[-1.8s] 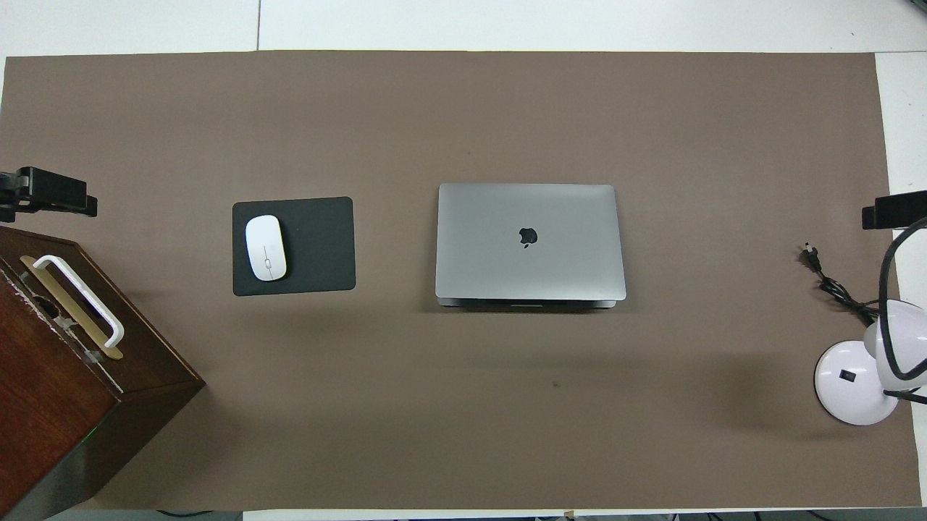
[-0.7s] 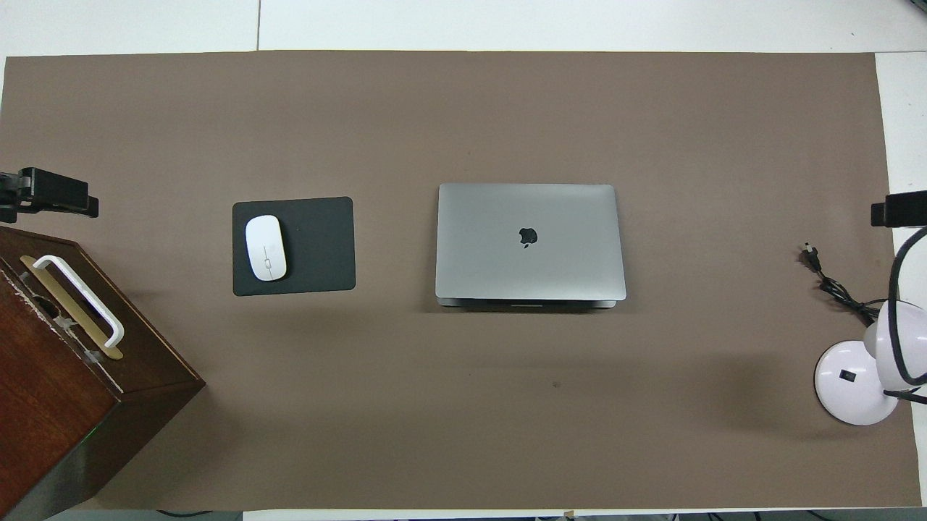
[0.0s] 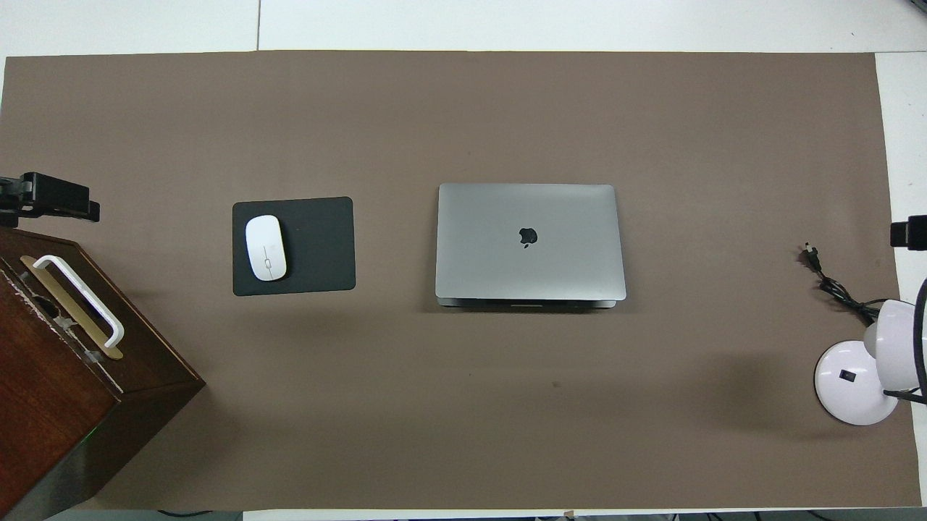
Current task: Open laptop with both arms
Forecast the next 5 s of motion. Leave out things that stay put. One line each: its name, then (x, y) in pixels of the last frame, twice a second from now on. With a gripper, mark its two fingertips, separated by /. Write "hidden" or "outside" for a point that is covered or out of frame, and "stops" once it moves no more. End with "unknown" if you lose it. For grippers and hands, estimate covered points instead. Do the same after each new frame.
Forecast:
robot's left gripper: (89, 211)/(13, 218) (89, 212)/(13, 219) (72, 210)/(44, 214) (43, 191)/(42, 191) (48, 154)/(47, 154) (107, 171)/(106, 171) (188, 225)/(188, 225) (275, 260)/(274, 260) (356, 273)/(355, 273) (397, 289)/(397, 288) (412, 287)/(411, 286)
robot's right gripper: outside/(901, 233) outside/(904, 227) outside/(900, 227) outside/(899, 228) outside/(870, 226) (926, 195)/(839, 202) (875, 162)/(795, 178) (744, 172)/(683, 173) (641, 219)/(593, 197) (645, 265)/(597, 245) (613, 263)/(570, 234)

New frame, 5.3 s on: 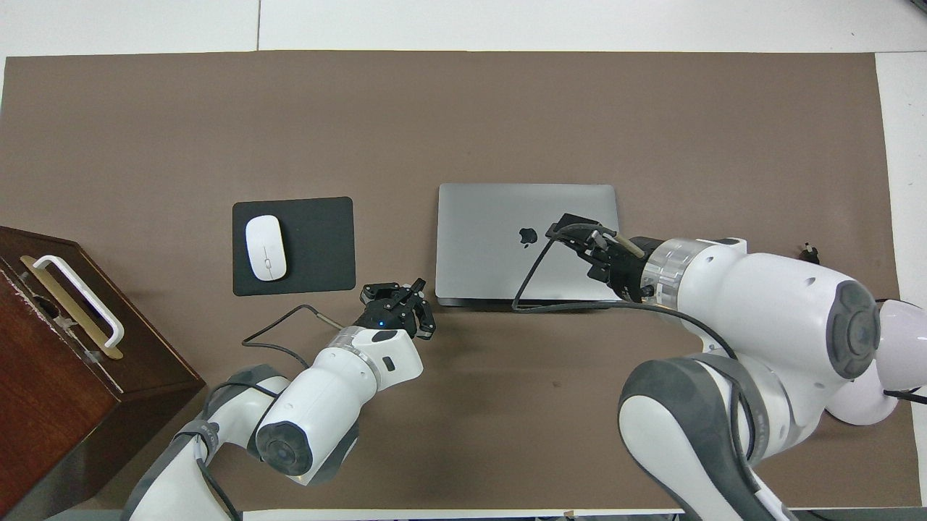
robot's right gripper: (593, 267)/(554, 232) (560, 290)/(531, 251) (548, 322)/(524, 281) (553, 337)/(529, 297) (555, 335)/(529, 296) (556, 319)/(531, 281) (558, 300)/(535, 259) (555, 294)/(536, 253) (546, 276)/(528, 234) (535, 252)/(517, 208) (539, 210)/(523, 162)

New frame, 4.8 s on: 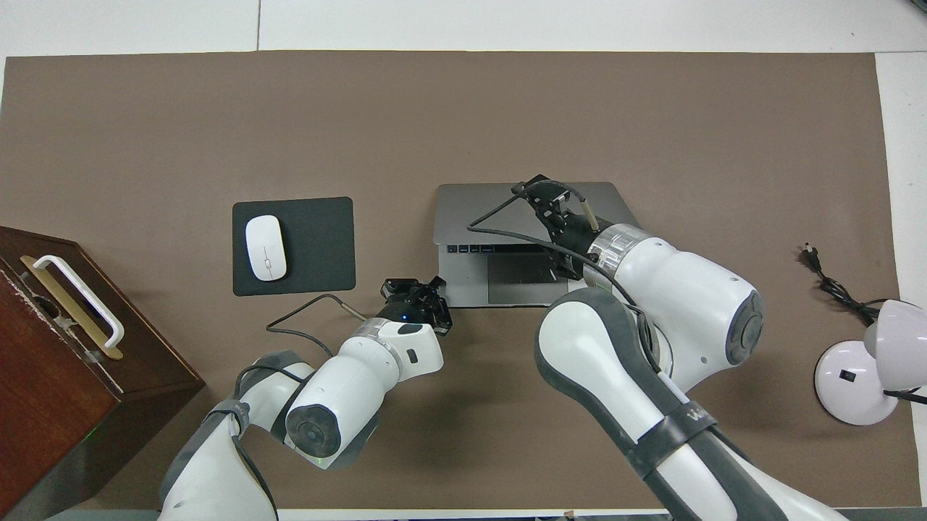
silver laptop: (533, 245) (529, 243) (532, 226) (533, 213) stops
robot's right gripper: (536, 223)/(520, 176) (543, 185)/(527, 135) (551, 160)/(535, 108) (553, 141)/(537, 89) (556, 130)/(541, 78) (543, 139)/(527, 86) (543, 146)/(526, 86) (586, 158)/(560, 95) (691, 151)/(648, 94) (807, 153)/(741, 123) outside/(870, 170)

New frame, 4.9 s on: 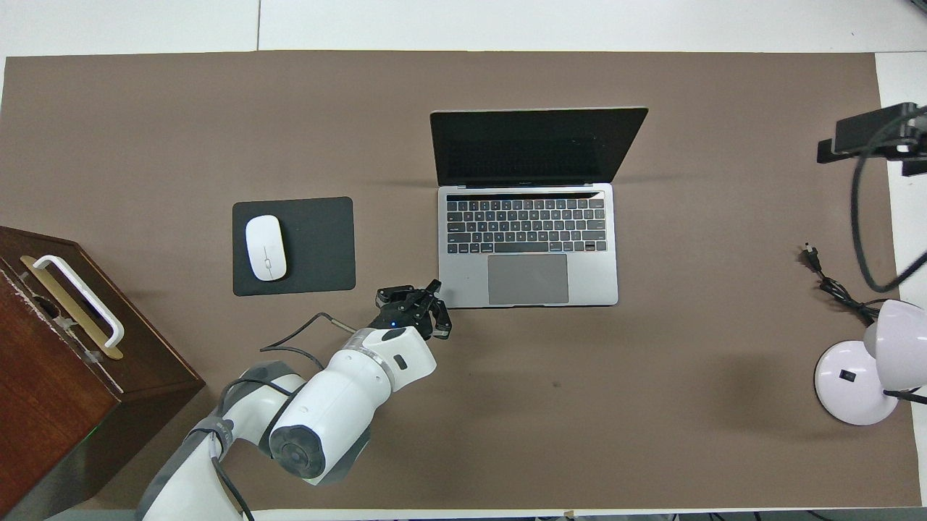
robot's left gripper: (438, 282)/(438, 281) (426, 276)/(426, 275) (408, 263)/(407, 263) (334, 261)/(325, 260) (239, 254)/(174, 263) (128, 236)/(63, 262) (89, 210)/(19, 239) (118, 201)/(42, 217) (119, 218)/(45, 229) (103, 205)/(25, 204) (103, 193)/(25, 198)
robot's right gripper: outside/(846, 161) outside/(905, 182) outside/(898, 208) outside/(867, 237) outside/(862, 259) stops

